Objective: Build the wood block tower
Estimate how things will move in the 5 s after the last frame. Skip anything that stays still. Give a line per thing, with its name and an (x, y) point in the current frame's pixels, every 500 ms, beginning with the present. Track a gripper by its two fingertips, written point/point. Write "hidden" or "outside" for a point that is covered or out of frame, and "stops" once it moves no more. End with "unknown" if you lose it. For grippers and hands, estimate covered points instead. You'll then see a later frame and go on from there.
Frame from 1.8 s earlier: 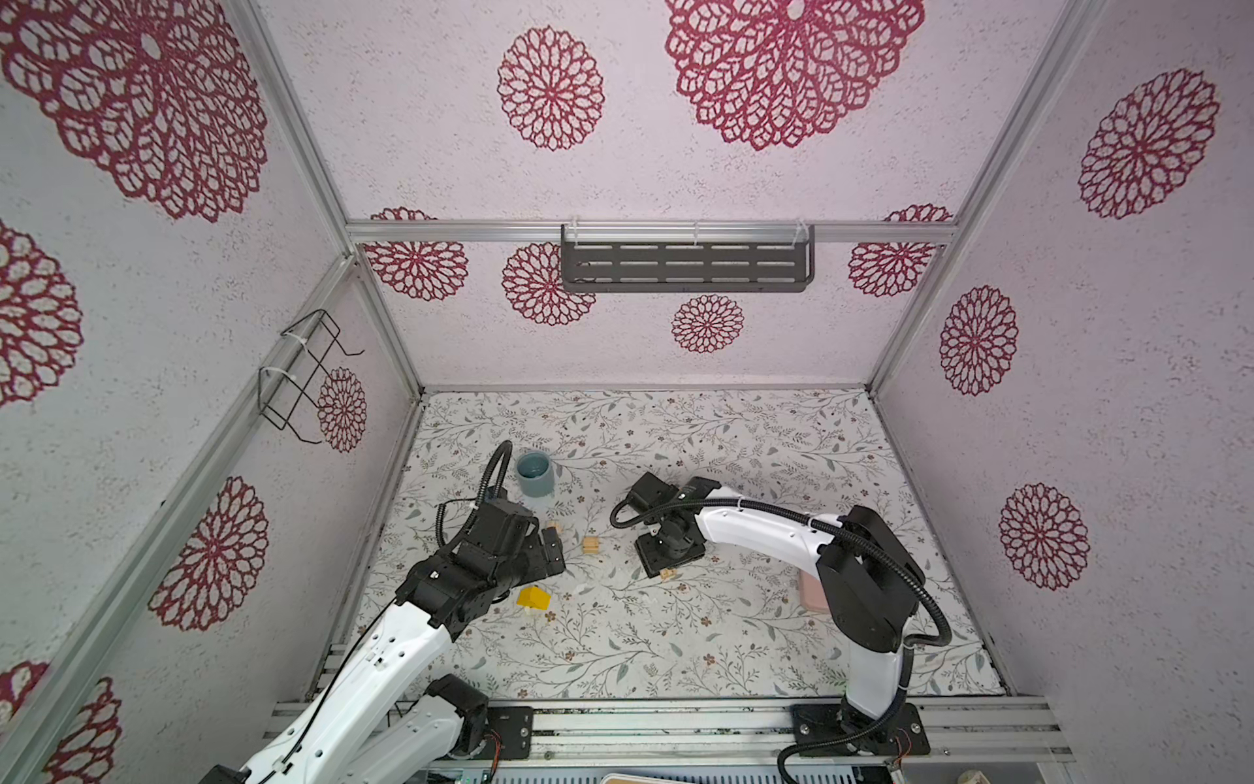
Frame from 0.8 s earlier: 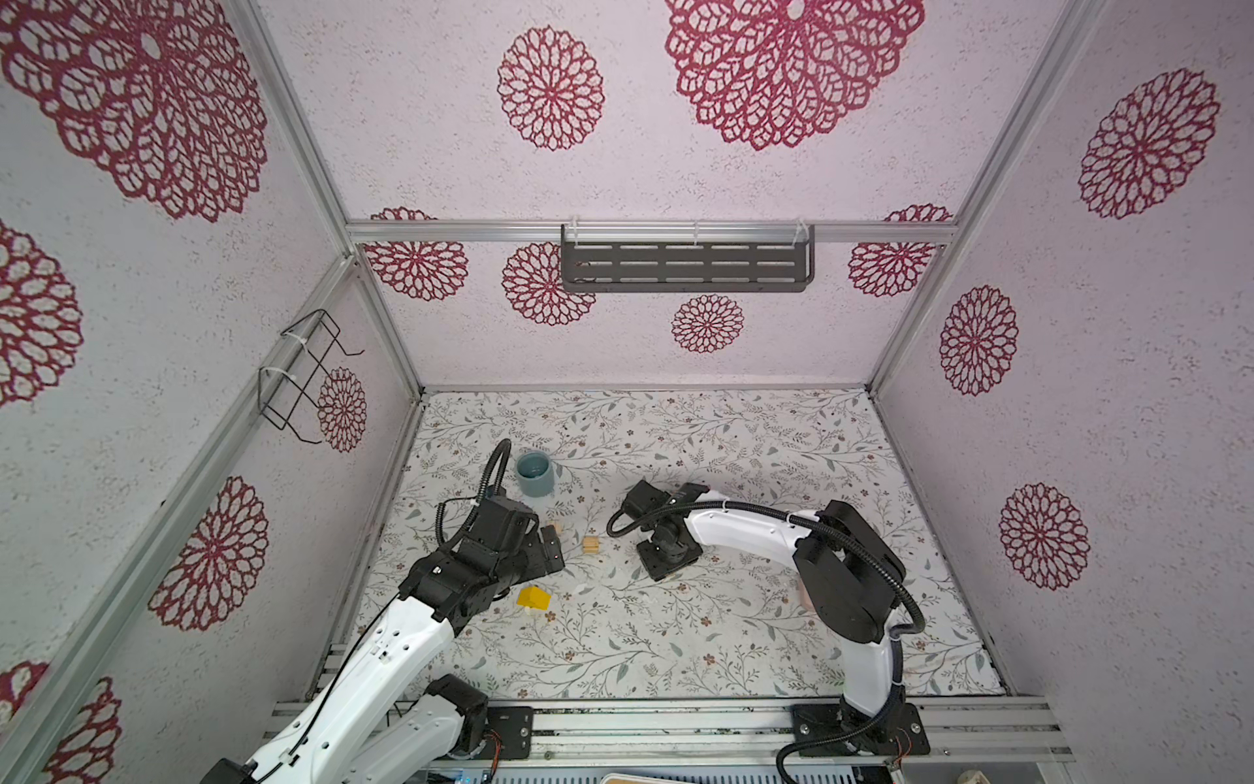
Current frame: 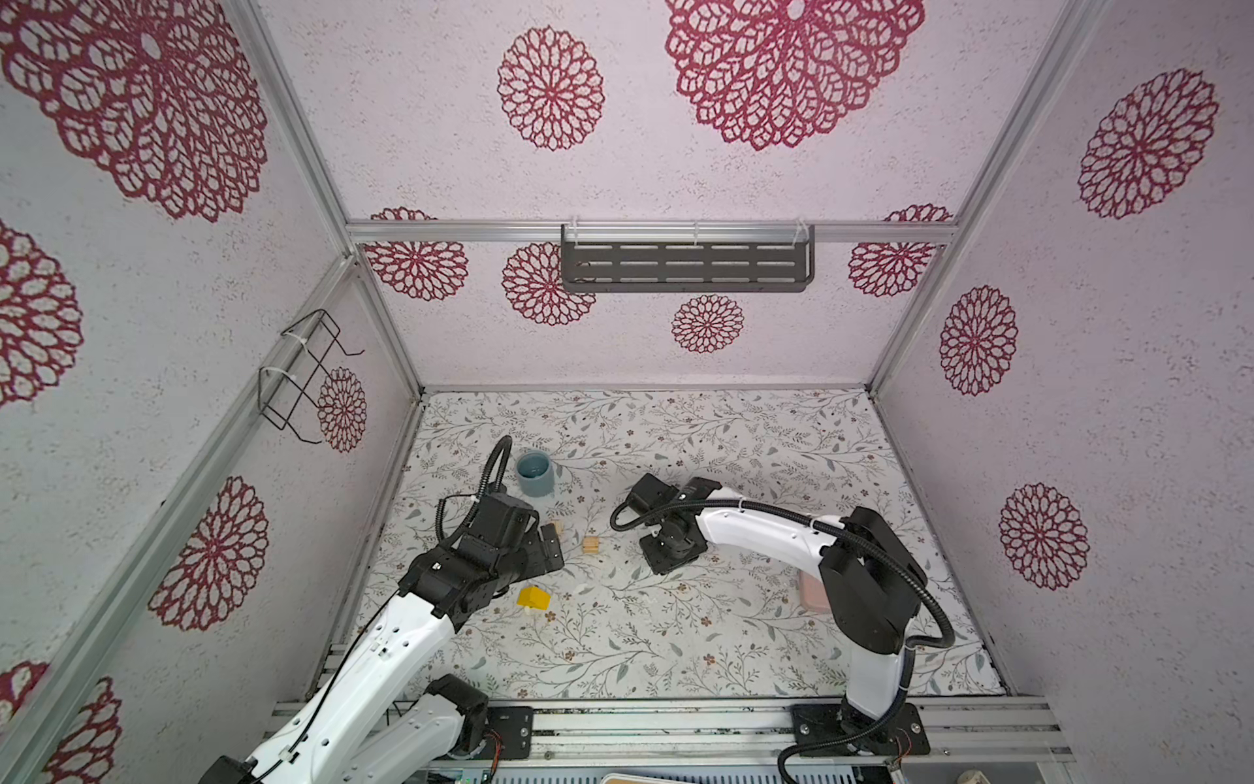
robot's left gripper: (506, 558)/(558, 543) (509, 538)/(561, 525) (505, 535)/(556, 520) (501, 534)/(551, 516) (502, 534)/(551, 517) (502, 535)/(551, 518) (502, 535)/(551, 518) (506, 532)/(555, 516) (537, 529)/(573, 521) (570, 532)/(595, 529) (574, 534)/(604, 533)
robot's right gripper: (659, 564)/(673, 557) (698, 516)/(713, 514) (693, 490)/(707, 489) (690, 491)/(704, 490) (692, 493)/(706, 492) (691, 496)/(707, 494) (693, 494)/(708, 493) (687, 491)/(711, 490) (701, 483)/(728, 482) (741, 484)/(787, 488) (758, 489)/(803, 496)

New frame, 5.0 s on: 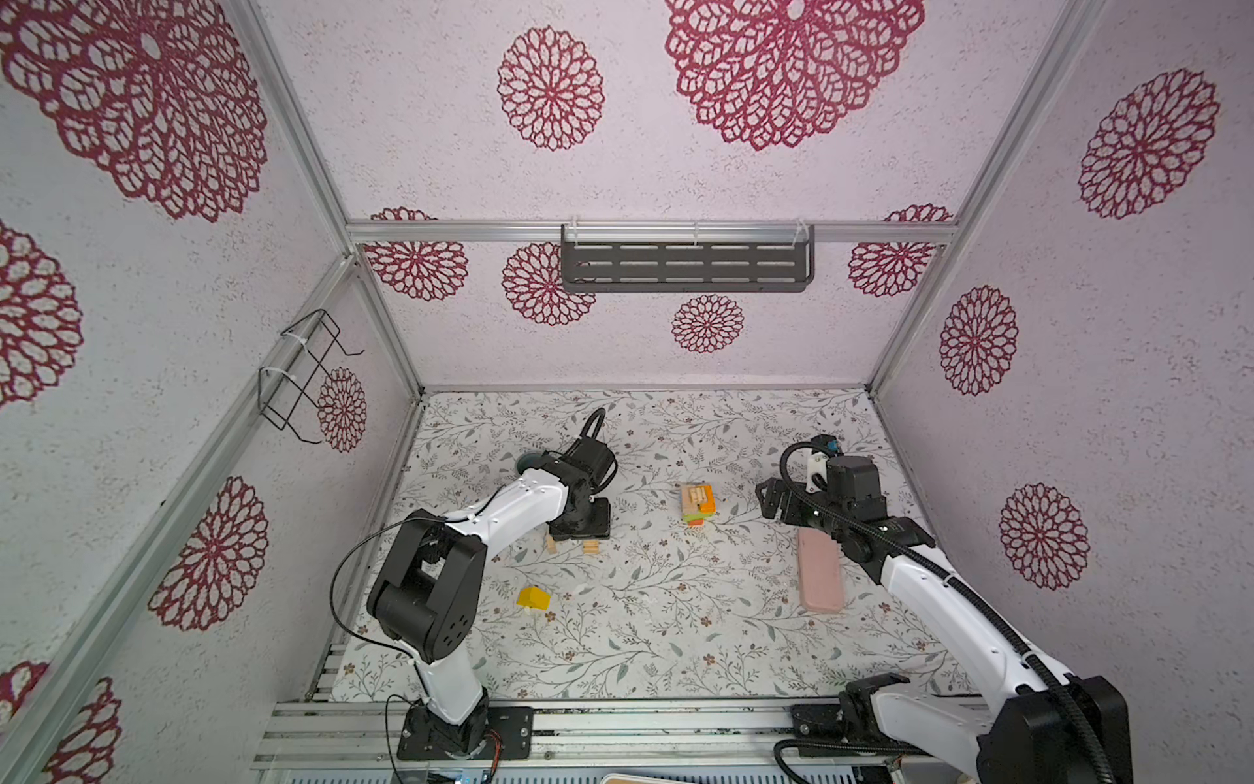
robot's left gripper: (574, 534)/(604, 533) (572, 543)/(602, 543) (577, 546)/(602, 547) (585, 544)/(601, 544) (597, 514)/(612, 514) (625, 491)/(640, 491) (656, 487)/(671, 489) (673, 483)/(688, 485) (688, 482)/(703, 484) stops
robot's right gripper: (758, 489)/(803, 496) (761, 487)/(807, 494) (762, 487)/(807, 494) (763, 486)/(809, 494) (765, 496)/(810, 504) (774, 498)/(818, 511) (773, 502)/(816, 515) stops

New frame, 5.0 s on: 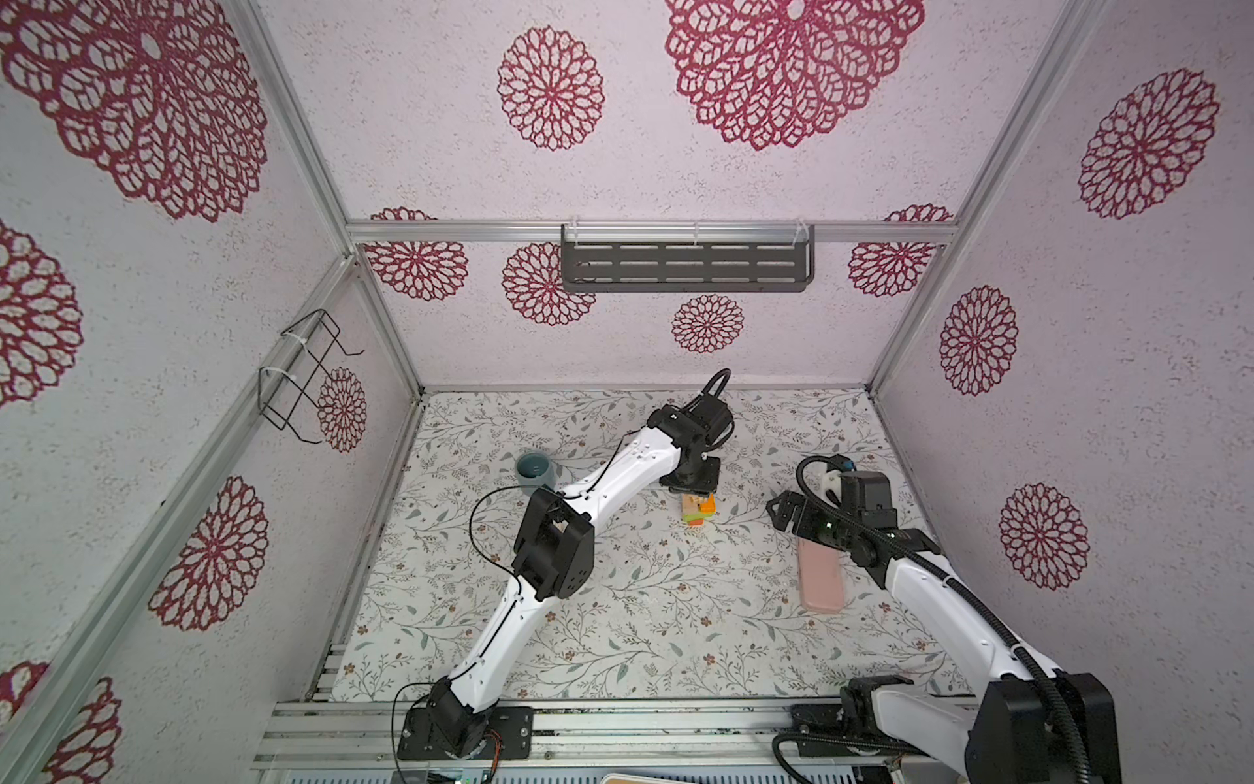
robot's left gripper: (691, 490)/(706, 492) (689, 490)/(709, 492) (682, 488)/(714, 493) (655, 486)/(696, 493) (602, 499)/(639, 501) (568, 520)/(600, 516) (553, 524)/(577, 519) (549, 524)/(572, 519) (546, 523)/(570, 517) (543, 529)/(566, 524) (546, 532)/(564, 528)
robot's right gripper: (768, 506)/(810, 520) (768, 506)/(810, 521) (768, 506)/(810, 521) (769, 507)/(811, 521) (764, 508)/(802, 522) (740, 498)/(772, 508) (731, 500)/(761, 508) stops

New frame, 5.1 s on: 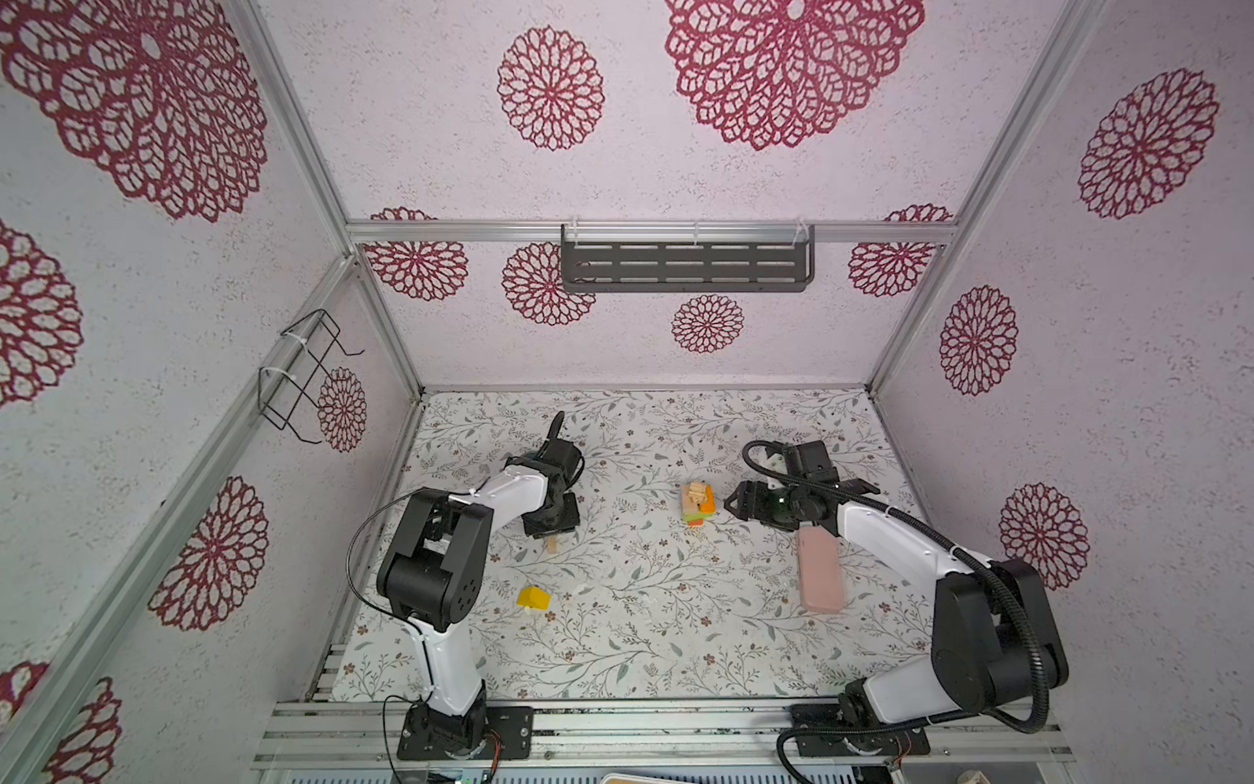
robot's left gripper: (547, 531)/(563, 528) (549, 519)/(565, 516) (593, 481)/(610, 480) (649, 472)/(666, 474) (679, 473)/(696, 477) (692, 485)/(708, 490) stops
robot's right gripper: (725, 505)/(755, 514) (727, 507)/(756, 515) (747, 519)/(777, 529) (754, 522)/(783, 534) stops

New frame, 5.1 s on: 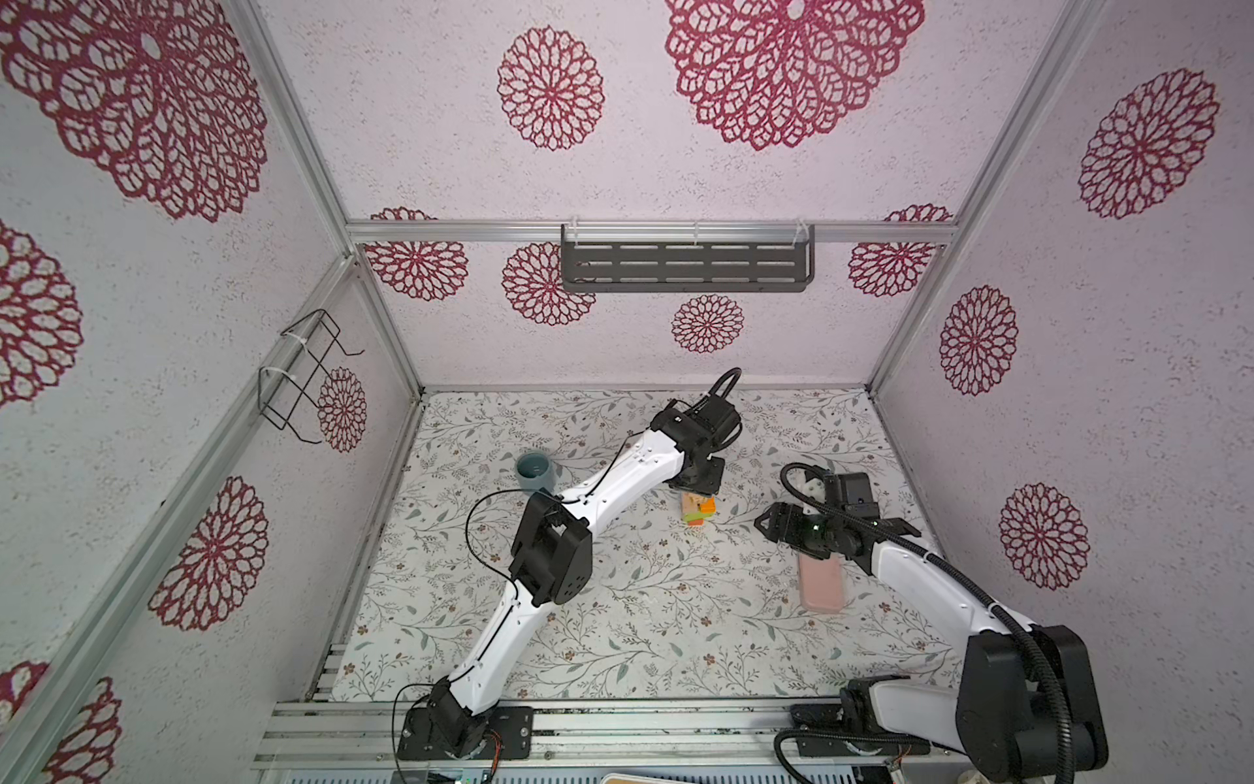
robot's left gripper: (688, 483)/(705, 487) (689, 485)/(707, 489) (683, 485)/(711, 492) (663, 477)/(704, 485) (600, 471)/(642, 472) (547, 517)/(577, 514) (534, 543)/(560, 538) (535, 545)/(557, 539) (540, 542)/(559, 536) (547, 541)/(558, 538) (557, 528)/(564, 525)
robot's right gripper: (756, 523)/(785, 535) (756, 523)/(784, 535) (756, 523)/(784, 535) (756, 525)/(785, 537) (760, 519)/(790, 531) (754, 517)/(784, 528) (723, 505)/(754, 513) (716, 495)/(747, 502) stops

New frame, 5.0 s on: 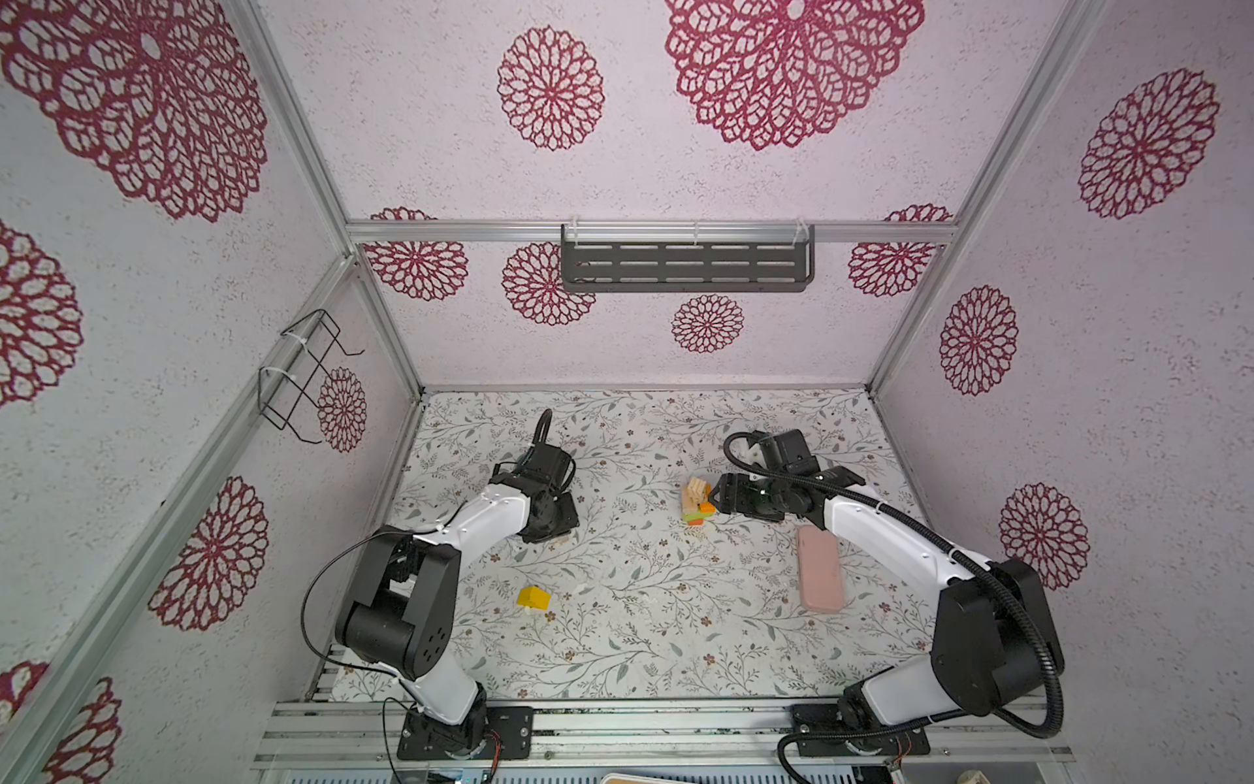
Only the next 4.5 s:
small wooden block: hidden (609, 498) (643, 514) (641, 533) stops
robot's left gripper: (557, 528)/(564, 525) (604, 492)/(610, 489) (636, 509)/(641, 506) (635, 534)/(641, 531) (616, 537)/(636, 526) (564, 508)/(606, 493) (521, 541)/(570, 525) (518, 559)/(567, 544) stops
robot's right gripper: (709, 499)/(741, 505) (732, 500)/(763, 507) (739, 501)/(770, 509) (737, 503)/(768, 510) (733, 497)/(766, 504) (716, 480)/(751, 482) (660, 501)/(693, 498) (632, 514)/(661, 513) (626, 529)/(653, 528) (629, 530)/(652, 530)

